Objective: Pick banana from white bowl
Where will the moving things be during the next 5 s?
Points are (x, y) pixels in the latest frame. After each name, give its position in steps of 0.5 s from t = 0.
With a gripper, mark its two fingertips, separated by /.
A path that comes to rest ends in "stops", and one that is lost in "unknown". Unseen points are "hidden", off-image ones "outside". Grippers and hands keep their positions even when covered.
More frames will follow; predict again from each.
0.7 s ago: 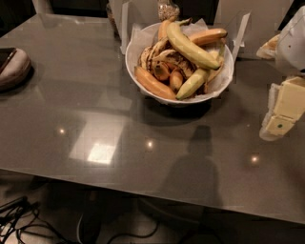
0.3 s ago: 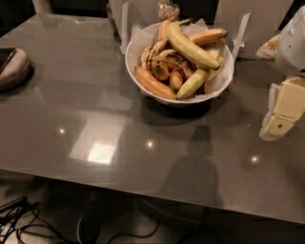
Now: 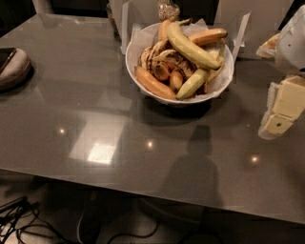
cream two-finger robot gripper: (266, 136)/(258, 53) (229, 118)/(237, 46) (193, 91)/(216, 35) (190, 87)/(214, 33) (184, 82)/(206, 30) (176, 77)/(195, 29) (173, 70)/(186, 31) (171, 65)/(186, 33) (172, 59)/(186, 36) (174, 54)/(187, 36) (177, 50)/(190, 32)

